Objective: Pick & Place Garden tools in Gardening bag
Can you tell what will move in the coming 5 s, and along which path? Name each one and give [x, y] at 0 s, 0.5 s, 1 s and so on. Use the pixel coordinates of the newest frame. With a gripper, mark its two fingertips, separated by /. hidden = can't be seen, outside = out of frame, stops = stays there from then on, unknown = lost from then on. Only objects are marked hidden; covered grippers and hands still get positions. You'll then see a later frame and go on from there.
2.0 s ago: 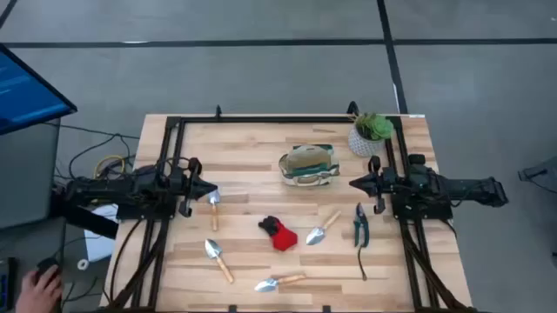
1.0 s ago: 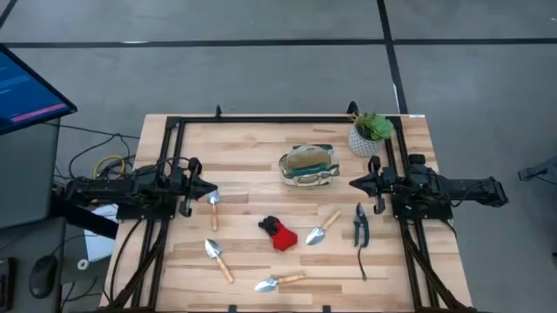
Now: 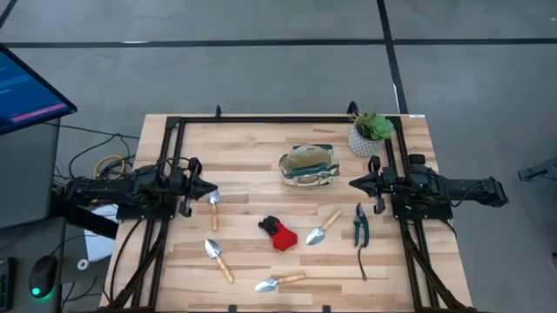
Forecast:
robot's left gripper: [217, 187]/[217, 188] [216, 187]/[216, 187] [206, 166]/[206, 166] [199, 144]/[199, 145] [206, 141]/[204, 145] [197, 142]/[195, 146] [197, 149]/[193, 155] [199, 147]/[193, 158] [203, 148]/[197, 159] [205, 156]/[203, 160] [203, 169]/[203, 169]
robot's right gripper: [349, 182]/[349, 182] [351, 180]/[351, 180] [359, 168]/[359, 167] [373, 139]/[373, 130] [312, 199]/[314, 187] [281, 242]/[287, 229] [276, 234]/[283, 222] [271, 243]/[278, 230] [271, 251]/[281, 234] [283, 233]/[284, 229] [290, 171]/[291, 167]

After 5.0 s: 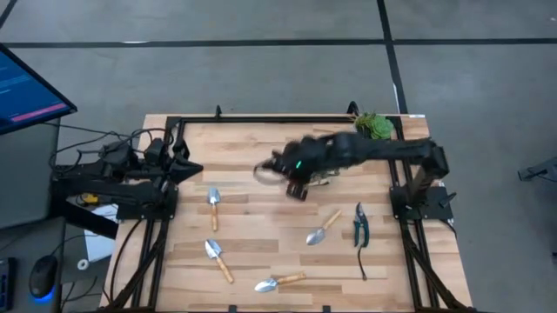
red and black glove: hidden [313, 149] [312, 154] [311, 159] [311, 163] [312, 165] stops
robot's left gripper: [203, 169]/[203, 169] [208, 173]/[208, 173] [212, 174]/[212, 174] [216, 177]/[216, 177] [218, 179]/[218, 179] [225, 178]/[225, 178] [230, 188]/[230, 188] [218, 202]/[218, 202] [217, 200]/[221, 201] [208, 199]/[218, 202] [211, 202]/[219, 205]
robot's right gripper: [290, 171]/[291, 167] [305, 146]/[305, 141] [312, 161]/[312, 158] [313, 166]/[312, 155] [313, 162]/[313, 147] [329, 161]/[335, 146] [339, 166]/[349, 150] [339, 180]/[348, 163] [339, 184]/[347, 167] [339, 184]/[347, 167] [359, 164]/[368, 147]

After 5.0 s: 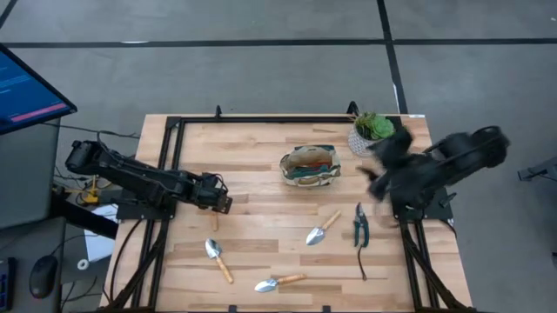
narrow trowel with wooden handle: [214, 209] [214, 209] [215, 208] [216, 207] [217, 206] [218, 205] [223, 193] [234, 177] [245, 146] [262, 131] [266, 125]
robot's left gripper: [211, 202]/[219, 205] [209, 205]/[217, 207] [211, 206]/[220, 208] [211, 209]/[216, 211] [216, 207]/[216, 207] [219, 204]/[220, 204] [224, 195]/[224, 195] [236, 180]/[236, 180] [247, 147]/[247, 147] [263, 129]/[263, 129] [262, 122]/[262, 122]
robot's right gripper: [359, 164]/[368, 147] [382, 156]/[387, 142] [380, 162]/[383, 150] [380, 162]/[383, 150] [378, 165]/[382, 153] [380, 156]/[383, 148] [380, 197]/[371, 186] [373, 203]/[369, 196] [362, 204]/[362, 204] [359, 192]/[359, 192] [359, 193]/[359, 192]

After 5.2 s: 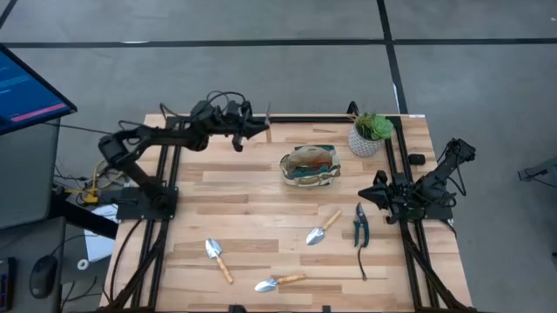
narrow trowel with wooden handle: [268, 123] [270, 128] [272, 134] [274, 140] [271, 150] [269, 161] [270, 167] [278, 169] [283, 166] stops
robot's left gripper: [269, 127]/[269, 127] [273, 121]/[273, 121] [276, 115]/[276, 115] [272, 142]/[272, 142] [266, 147]/[265, 147] [267, 166]/[267, 166] [266, 171]/[266, 170] [280, 168]/[280, 168] [284, 165]/[284, 165] stops
robot's right gripper: [359, 193]/[359, 192] [359, 193]/[359, 192] [359, 193]/[359, 192] [359, 192]/[359, 192] [359, 178]/[359, 177] [365, 167]/[364, 167] [376, 158]/[375, 157] [350, 162]/[355, 150] [307, 173]/[311, 159] [284, 186]/[284, 173] [275, 185]/[274, 173]

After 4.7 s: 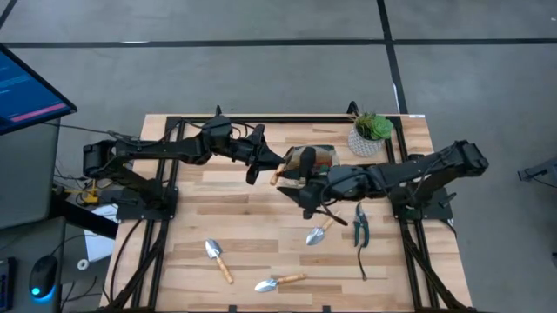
narrow trowel with wooden handle: [284, 165] [284, 165] [286, 163] [305, 153] [323, 127] [325, 122] [326, 129] [325, 135] [324, 138] hidden hidden
robot's left gripper: [284, 164]/[284, 164] [284, 164]/[284, 164] [284, 165]/[284, 163] [283, 160]/[284, 154] [279, 137]/[278, 133] [275, 128]/[275, 125] stops
robot's right gripper: [278, 186]/[277, 174] [274, 180]/[274, 171] [274, 175]/[274, 171] [290, 146]/[292, 141] [324, 98]/[328, 97] [320, 106]/[323, 105] [328, 113]/[331, 114] [323, 121]/[326, 121] [322, 127]/[326, 127] [317, 133]/[321, 133] [315, 136]/[321, 135]

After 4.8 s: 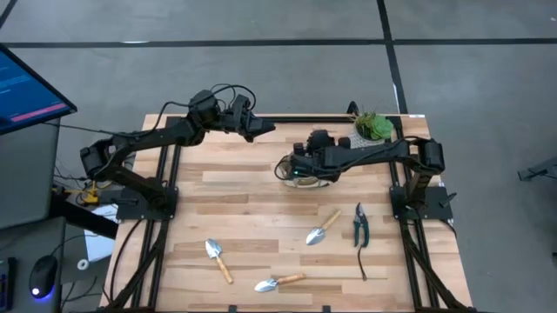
robot's right gripper: [316, 134]/[322, 133] [316, 137]/[322, 136] [315, 137]/[327, 135] [318, 135]/[332, 132] [314, 114]/[321, 111] [316, 113]/[316, 113] [315, 124]/[315, 124] [318, 128]/[318, 128] [340, 140]/[345, 138] [341, 193]/[355, 193] [328, 217]/[341, 222]

